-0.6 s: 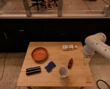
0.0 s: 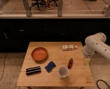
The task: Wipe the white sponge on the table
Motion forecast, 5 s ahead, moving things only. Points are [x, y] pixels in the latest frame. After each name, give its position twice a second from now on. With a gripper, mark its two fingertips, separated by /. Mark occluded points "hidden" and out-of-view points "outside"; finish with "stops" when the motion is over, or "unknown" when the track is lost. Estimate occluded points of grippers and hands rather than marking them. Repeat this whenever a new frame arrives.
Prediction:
robot's right gripper: [85, 64]/[82, 51] [85, 64]/[82, 51] [85, 64]/[82, 51] [85, 64]/[82, 51] [85, 64]/[82, 52] [78, 63]/[75, 51] [75, 63]/[71, 51] [69, 62]/[64, 50] [66, 62]/[59, 51] [63, 62]/[56, 52] [61, 62]/[54, 52]

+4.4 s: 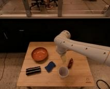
robot's right gripper: [64, 62]/[57, 51] [61, 62]/[54, 52] [59, 62]/[52, 53] [58, 63]/[50, 55] [56, 64]/[49, 56] [54, 65]/[47, 57] [55, 67]/[47, 59] [55, 68]/[47, 60] [55, 69]/[48, 61] [56, 68]/[50, 62] [57, 69]/[49, 61]

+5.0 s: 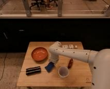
robot's right gripper: [57, 69]/[49, 61] [57, 69]/[51, 63] [58, 68]/[51, 61] [58, 69]/[49, 62] [58, 67]/[52, 63] [56, 67]/[50, 63] [58, 66]/[55, 64] [57, 66]/[52, 63] [55, 65]/[54, 64] stops

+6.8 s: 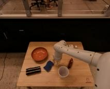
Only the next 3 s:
robot's right gripper: [60, 67]/[50, 60] [59, 67]/[50, 60] [58, 67]/[50, 60] [56, 68]/[48, 61] [54, 68]/[46, 61] [54, 68]/[45, 61] [51, 67]/[47, 63]

